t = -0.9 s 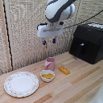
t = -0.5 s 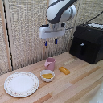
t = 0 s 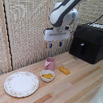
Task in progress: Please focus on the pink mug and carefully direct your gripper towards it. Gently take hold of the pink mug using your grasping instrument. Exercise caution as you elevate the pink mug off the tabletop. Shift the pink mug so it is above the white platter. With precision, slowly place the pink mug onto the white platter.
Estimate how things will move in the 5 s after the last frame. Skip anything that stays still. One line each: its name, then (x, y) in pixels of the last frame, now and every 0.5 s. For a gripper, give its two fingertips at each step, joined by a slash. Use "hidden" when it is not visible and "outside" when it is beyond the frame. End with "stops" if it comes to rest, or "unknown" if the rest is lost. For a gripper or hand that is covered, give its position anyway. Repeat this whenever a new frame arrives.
pink mug: (50, 64) (50, 64) (50, 64) (50, 64) (51, 64) (52, 64) (51, 59) (48, 52) (41, 52) (32, 59) (26, 68)
gripper: (60, 46)/(52, 47) (61, 53)/(53, 55) (61, 60)/(53, 61) (61, 63)/(53, 64) (59, 63)/(55, 64) (57, 64)/(57, 64) (56, 58)/(56, 58) (53, 51)/(53, 51) (46, 50)/(46, 50) (38, 58)/(37, 58) (31, 66)/(31, 66)

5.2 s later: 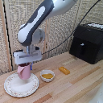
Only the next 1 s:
pink mug: (24, 71) (23, 78) (22, 78)
gripper: (30, 69)/(29, 69) (28, 76)/(28, 77) (27, 76)/(27, 76)

